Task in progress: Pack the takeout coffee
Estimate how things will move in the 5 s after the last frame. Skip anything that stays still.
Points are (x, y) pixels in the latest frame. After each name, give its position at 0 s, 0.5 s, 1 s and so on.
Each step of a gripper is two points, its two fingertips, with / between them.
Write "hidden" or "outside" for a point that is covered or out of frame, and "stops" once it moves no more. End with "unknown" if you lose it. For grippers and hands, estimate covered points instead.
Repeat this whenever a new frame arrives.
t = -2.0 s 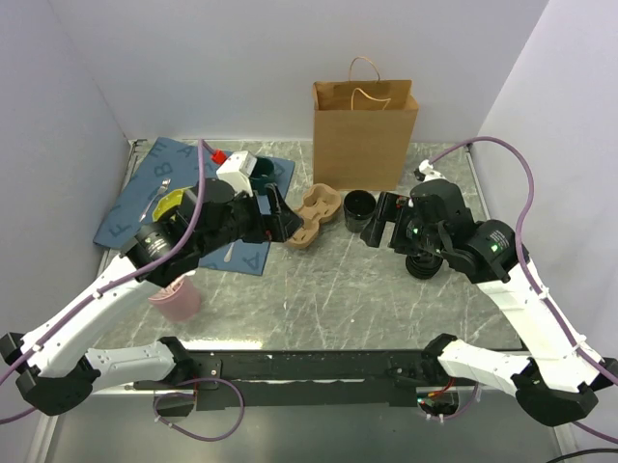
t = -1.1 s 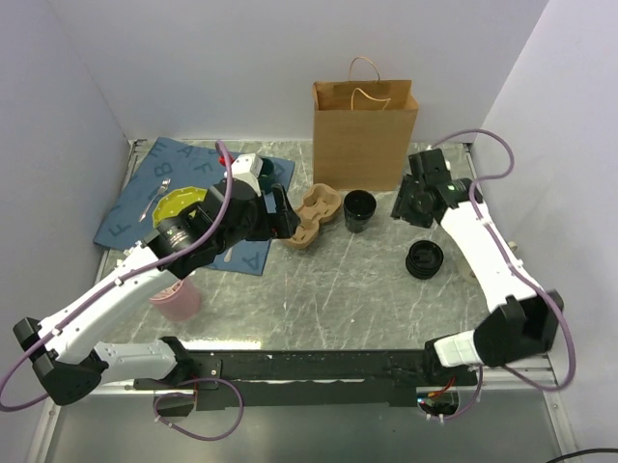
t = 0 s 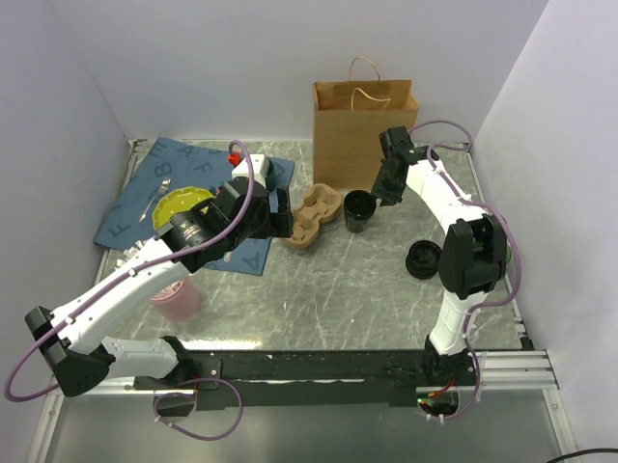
dark translucent coffee cup: (358, 209) (358, 209) (358, 209) (358, 209) (358, 209) (358, 208) (358, 208) (361, 209) (364, 211) (370, 216) (375, 217)
stack of black cups: (358, 212) (358, 212) (358, 212) (358, 212) (358, 212) (358, 211) (358, 211) (363, 212) (366, 214) (372, 219) (377, 221)
robot's right gripper: (373, 201)/(380, 204) (373, 202)/(378, 204) (374, 203)/(377, 205) (373, 205)/(377, 207) (373, 206)/(376, 207) (372, 205)/(375, 207) (373, 205)/(374, 205) (372, 205)/(372, 205) (372, 201)/(372, 201) (378, 207)/(378, 207) (387, 211)/(387, 211)

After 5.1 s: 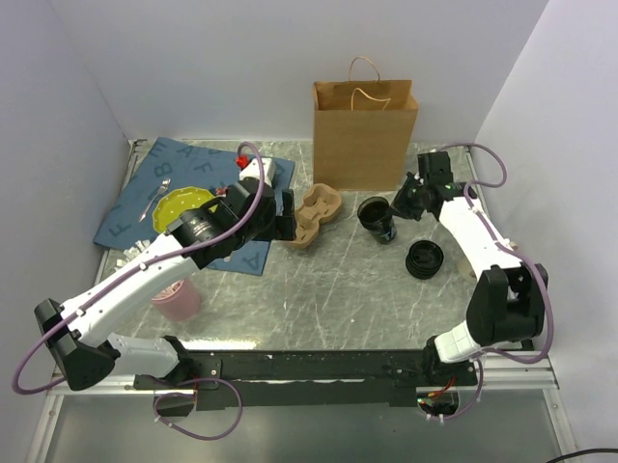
dark translucent coffee cup: (376, 217) (381, 213) (380, 207) (374, 204) (351, 216) (342, 231) (324, 263) (319, 268) (319, 271) stops
stack of black cups: (379, 222) (385, 224) (387, 225) (392, 225) (391, 225) (391, 225) (392, 225) (392, 223) (386, 218) (372, 209) (370, 208)
robot's left gripper: (259, 222)/(295, 223) (265, 221)/(301, 223) (288, 189)/(321, 186) (307, 191)/(333, 187) (320, 207)/(338, 205) (327, 226)/(327, 226) (310, 260)/(310, 260) (305, 259)/(305, 259) (304, 263)/(304, 263) (299, 263)/(305, 263) (292, 257)/(303, 258)
robot's right gripper: (389, 210)/(389, 210) (395, 208)/(395, 208) (394, 204)/(394, 204) (390, 202)/(390, 202) (368, 214)/(368, 214) (359, 216)/(366, 221) (392, 208)/(410, 218) (397, 219)/(417, 228) (393, 215)/(402, 219) (378, 196)/(387, 201) (383, 206)/(387, 207)

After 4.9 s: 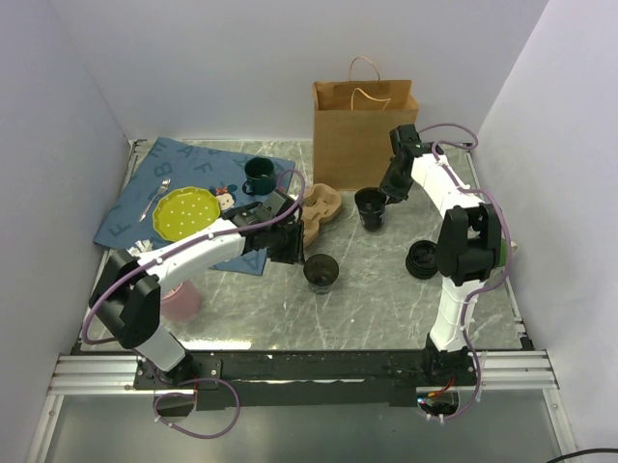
stack of black cups: (371, 208) (366, 206) (367, 191) (367, 193) (368, 197) stops
black coffee lid: (425, 257) (425, 257) (425, 257) (425, 257) (425, 257) (425, 257) (425, 257) (424, 257) (425, 257) (421, 248) (403, 227)
robot's left gripper: (294, 261)/(304, 261) (287, 248)/(300, 249) (282, 245)/(297, 245) (278, 239)/(295, 239) (274, 236)/(292, 235) (266, 226)/(300, 225) (266, 226)/(299, 225) (265, 226)/(299, 225) (265, 227)/(299, 226) (265, 228)/(298, 228) (268, 223)/(301, 224)
robot's right gripper: (381, 199)/(387, 202) (382, 208)/(384, 209) (384, 188)/(386, 189) (381, 193)/(384, 194) (380, 194)/(387, 197) (396, 199)/(407, 203) (408, 249)/(419, 252) (408, 250)/(418, 252) (409, 251)/(418, 253) (413, 254)/(417, 255) (404, 240)/(407, 241)

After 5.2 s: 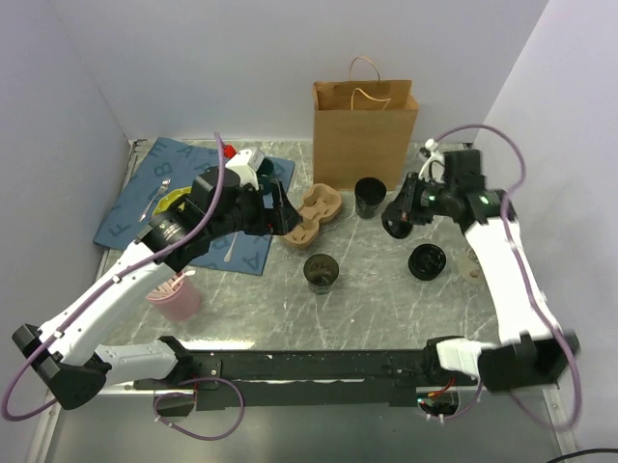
black coffee lid: (397, 220) (370, 215) (350, 220) (345, 223) (334, 234) (320, 255) (320, 263) (320, 268) stops
robot's left gripper: (272, 215)/(302, 217) (309, 202)/(323, 200) (340, 222)/(343, 225) (344, 228)/(344, 229) (328, 222)/(328, 222) (328, 258)/(328, 258) (327, 267)/(327, 267) (331, 269)/(331, 269) (332, 268)/(334, 269) (331, 269)/(335, 269) (330, 258)/(348, 261)
robot's right gripper: (382, 215)/(384, 215) (355, 217)/(354, 217) (351, 220)/(350, 220) (343, 221)/(343, 221) (351, 207)/(362, 212) (389, 230)/(420, 245) (400, 239)/(432, 253) stops

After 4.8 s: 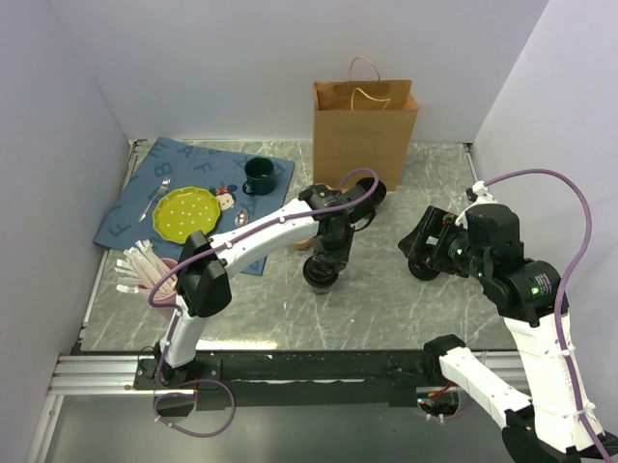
robot's left gripper: (328, 268)/(339, 271) (298, 242)/(317, 242) (290, 260)/(304, 259) (291, 258)/(304, 257) (295, 264)/(307, 264) (297, 265)/(309, 264) (294, 263)/(307, 262) (292, 263)/(305, 263) (291, 264)/(305, 264) (290, 265)/(305, 265) (292, 269)/(305, 269)
robot's right gripper: (399, 241)/(433, 253) (366, 244)/(394, 255) (332, 258)/(357, 262) (322, 258)/(343, 260) (321, 263)/(339, 265) (322, 269)/(339, 270) (322, 266)/(339, 267) (322, 261)/(338, 261) (320, 263)/(337, 263) (319, 263)/(338, 264) (320, 270)/(336, 272)

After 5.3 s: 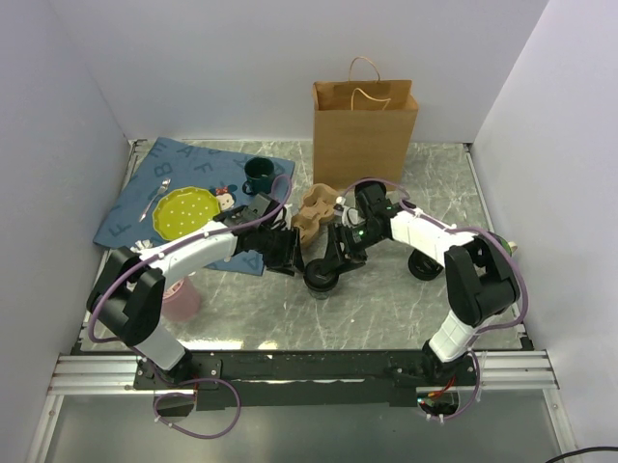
robot's left gripper: (294, 273)/(305, 273) (288, 273)/(304, 271) (297, 268)/(312, 266) (301, 277)/(314, 275) (304, 277)/(316, 275) (305, 278)/(317, 275) (305, 277)/(317, 272) (305, 275)/(317, 271) (307, 271)/(317, 267) stops
robot's right gripper: (321, 272)/(334, 274) (321, 273)/(332, 274) (321, 272)/(331, 274) (321, 272)/(330, 273) (321, 272)/(330, 273) (321, 272)/(331, 272) (321, 271)/(330, 272) (322, 269)/(331, 270) (319, 261)/(334, 262) (324, 260)/(340, 263) (326, 268)/(337, 271)

